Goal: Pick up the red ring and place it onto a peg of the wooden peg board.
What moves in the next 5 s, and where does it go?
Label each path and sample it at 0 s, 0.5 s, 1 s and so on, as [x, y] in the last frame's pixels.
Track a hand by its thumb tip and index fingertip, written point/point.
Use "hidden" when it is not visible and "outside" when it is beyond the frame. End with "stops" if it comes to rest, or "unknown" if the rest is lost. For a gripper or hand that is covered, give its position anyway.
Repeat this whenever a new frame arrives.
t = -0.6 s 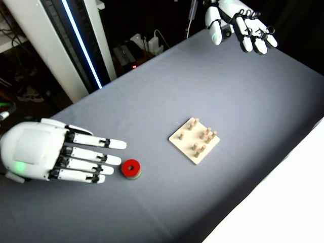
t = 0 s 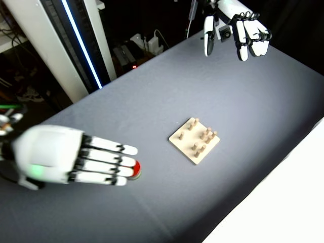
left robot hand: [101, 147]/[136, 151] [109, 154]/[139, 158] [117, 160]/[141, 164] [126, 160]/[146, 163] [136, 148]/[155, 149] [147, 136]/[165, 135] [159, 127]/[176, 125] [174, 123]/[190, 120] [177, 128]/[193, 124] [176, 130]/[193, 126] [176, 131]/[193, 127]
right robot hand: [207, 55]/[244, 60] [206, 55]/[242, 61] [205, 55]/[241, 61] [205, 55]/[240, 62] [205, 55]/[240, 62] [205, 56]/[240, 62] [205, 56]/[240, 63] [205, 58]/[239, 64] stops

